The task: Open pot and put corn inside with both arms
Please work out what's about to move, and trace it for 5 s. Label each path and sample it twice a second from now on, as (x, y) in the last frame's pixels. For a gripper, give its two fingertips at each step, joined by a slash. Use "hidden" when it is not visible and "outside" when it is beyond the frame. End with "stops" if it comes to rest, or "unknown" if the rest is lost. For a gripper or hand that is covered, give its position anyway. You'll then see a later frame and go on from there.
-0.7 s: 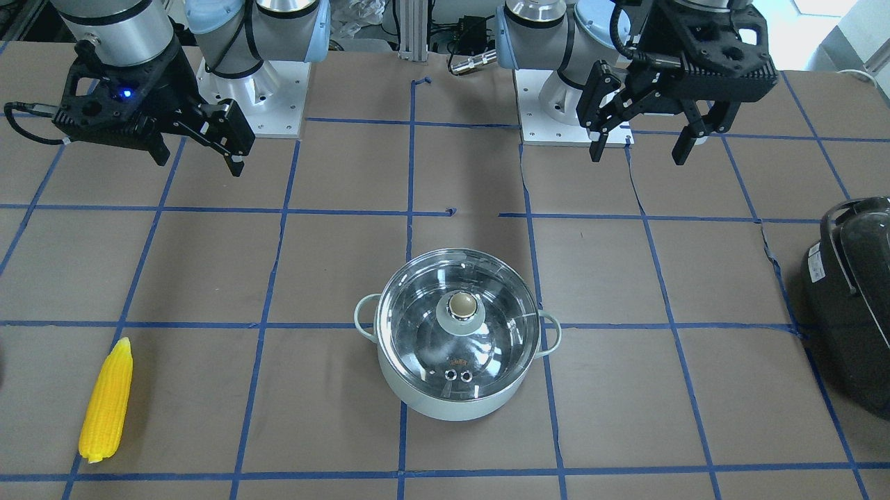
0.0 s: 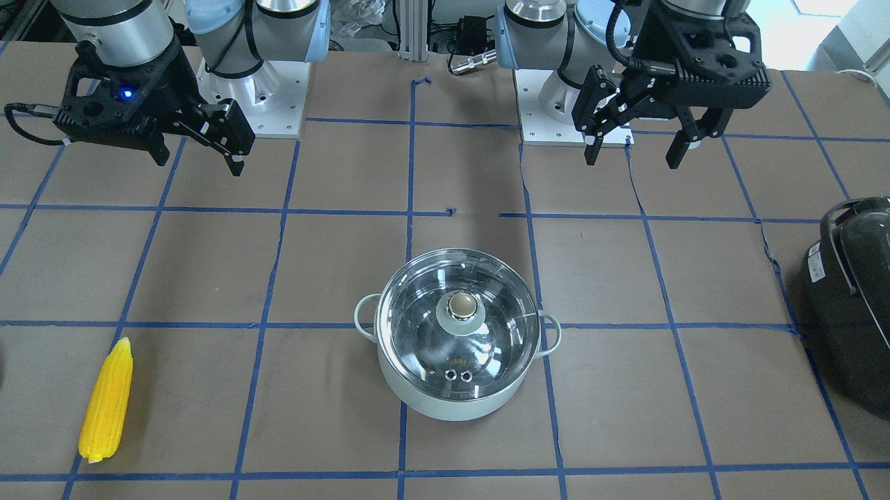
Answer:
yellow corn cob: (107, 400) (107, 400) (107, 400) (107, 400) (107, 400) (107, 400) (107, 400) (107, 400) (107, 400) (112, 399) (125, 398)
glass pot lid: (459, 321) (459, 321) (459, 321) (459, 321) (459, 321) (459, 321) (459, 321) (459, 321) (456, 321) (498, 323) (602, 328)
robot's left gripper: (666, 166)/(591, 163) (662, 165)/(589, 162) (661, 170)/(588, 167) (660, 177)/(587, 174) (600, 246)/(529, 244) (516, 294)/(452, 294) (496, 314)/(434, 316) (479, 308)/(430, 309) (471, 305)/(435, 305) (475, 303)/(442, 303) (565, 308)/(531, 308)
robot's right gripper: (238, 171)/(169, 161) (237, 171)/(169, 161) (237, 171)/(168, 161) (237, 171)/(168, 162) (229, 175)/(160, 164) (179, 217)/(110, 202) (99, 293)/(30, 285) (119, 353)/(55, 353) (135, 377)/(72, 386) (144, 395)/(86, 403) (126, 403)/(95, 407)

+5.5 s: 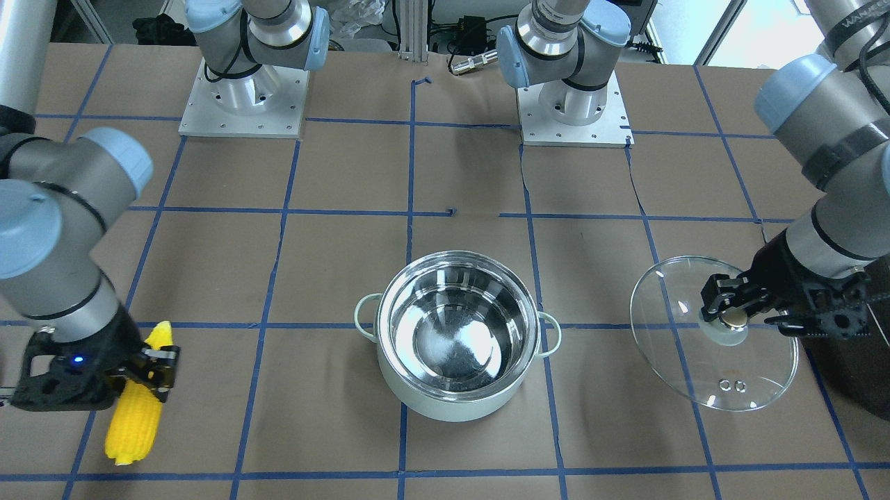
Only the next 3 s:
yellow corn cob: (139, 396) (280, 367) (422, 338) (450, 337) stops
glass pot lid: (713, 333) (703, 335) (692, 336) stops
robot's left gripper: (730, 317)/(700, 317) (719, 323)/(693, 320) (708, 324)/(683, 322) (726, 322)/(680, 319) (720, 300)/(667, 302) (677, 257)/(608, 264) (633, 205)/(557, 205)
robot's right gripper: (164, 396)/(132, 397) (372, 347)/(348, 346) (459, 321)/(431, 324) (468, 307)/(410, 317) (366, 312)/(295, 312) (248, 272)/(171, 262) (188, 216)/(110, 208)

